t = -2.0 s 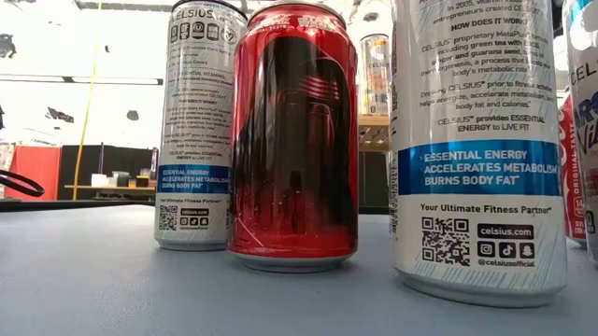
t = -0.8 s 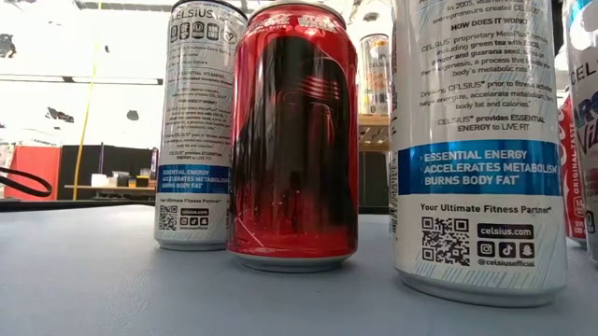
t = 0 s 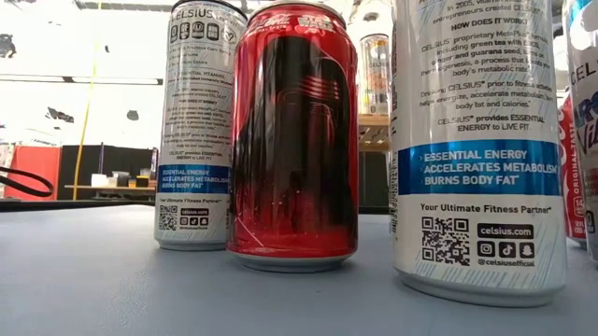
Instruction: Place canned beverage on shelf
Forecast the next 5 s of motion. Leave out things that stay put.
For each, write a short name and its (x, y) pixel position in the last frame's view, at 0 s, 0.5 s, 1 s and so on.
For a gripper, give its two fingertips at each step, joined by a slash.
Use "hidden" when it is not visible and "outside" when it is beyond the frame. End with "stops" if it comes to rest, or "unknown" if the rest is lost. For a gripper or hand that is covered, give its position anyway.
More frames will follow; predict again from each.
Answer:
white and blue Celsius can: (198, 125) (198, 125) (198, 125) (198, 125) (198, 125) (196, 125) (88, 92) (88, 61) (161, 31) (234, 0) (249, 17)
robot's left gripper: outside outside outside outside (262, 9)/outside (231, 72)/(233, 36) (197, 42)/outside outside outside outside (249, 0)/outside
robot's right gripper: outside outside outside outside outside outside outside outside outside/(467, 4) outside/(445, 6) outside/(443, 11)

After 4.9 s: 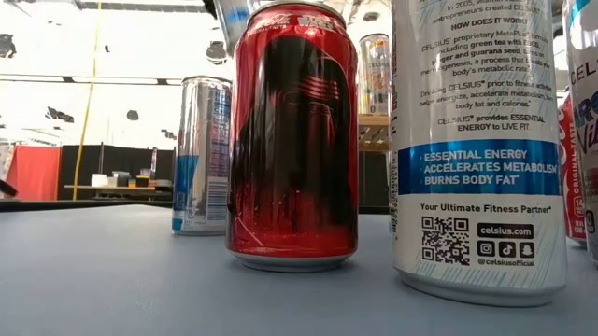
white and blue Celsius can: (249, 17) hidden hidden hidden hidden hidden hidden hidden hidden (256, 58) (256, 53)
robot's left gripper: outside (264, 24)/(252, 9) (267, 45)/(252, 34) (274, 53)/(260, 41) (264, 39)/(256, 26) (214, 19)/outside (209, 48)/(218, 30) (210, 52)/(228, 45) (230, 47)/(250, 39) (235, 60)/(260, 55) (245, 58)/(270, 53)
robot's right gripper: outside/(444, 10) outside/(443, 12) outside/(446, 19) outside/(443, 23) outside/(441, 22) outside/(446, 16) outside/(445, 20) outside/(454, 20) outside/(459, 14) outside/(470, 10) outside/(476, 8)

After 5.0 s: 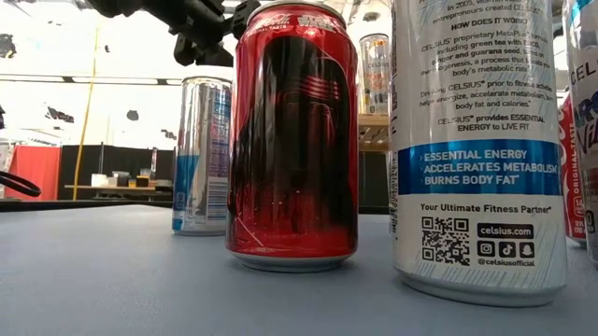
white and blue Celsius can: (256, 52) hidden hidden hidden hidden hidden hidden (225, 4) hidden hidden hidden
robot's left gripper: (245, 58)/(270, 53) (277, 33)/(291, 26) (314, 54)/(315, 53) (319, 93)/(316, 94) (308, 107)/(304, 107) (296, 97)/(292, 93) outside outside (247, 29)/(240, 9) (255, 69)/(251, 53) (243, 58)/(241, 45)
robot's right gripper: outside/(476, 8) outside/(478, 7) outside/(481, 0) outside/(496, 4) outside/(497, 7) outside/(497, 4) outside outside outside/(437, 5) outside/(424, 9) outside/(411, 21)

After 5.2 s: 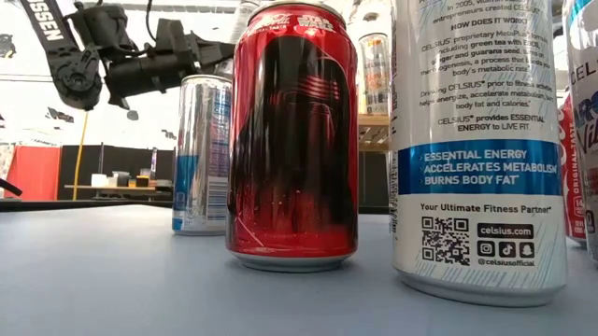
robot's left gripper: (241, 59)/(239, 43) (246, 79)/(248, 66) (247, 83)/(249, 70) (250, 91)/(252, 78) (254, 110)/(252, 95) (249, 72)/(241, 50) outside outside outside outside outside
robot's right gripper: (380, 0)/(405, 24) (372, 9)/(397, 29) (370, 16)/(395, 34) (370, 17)/(395, 35) (371, 16)/(396, 34) (363, 6)/(388, 23) outside outside outside outside outside

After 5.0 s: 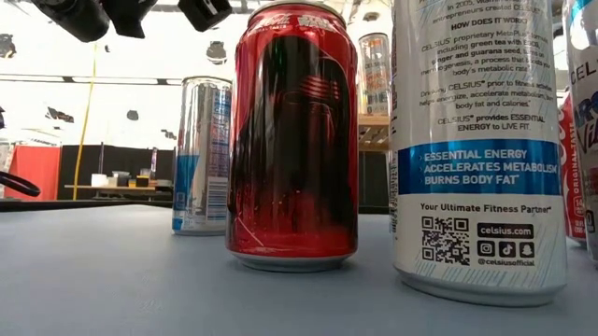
robot's right gripper: outside outside outside outside outside outside outside (317, 9)/(320, 15) (325, 52)/(327, 57) (331, 71)/(333, 75) (332, 72)/(334, 77)

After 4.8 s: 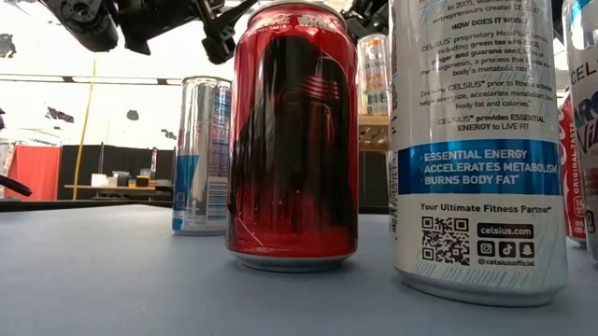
robot's right gripper: (332, 73)/(334, 77) (334, 75)/(337, 79) (332, 72)/(336, 79) (334, 34)/(337, 42) outside outside outside outside outside outside outside

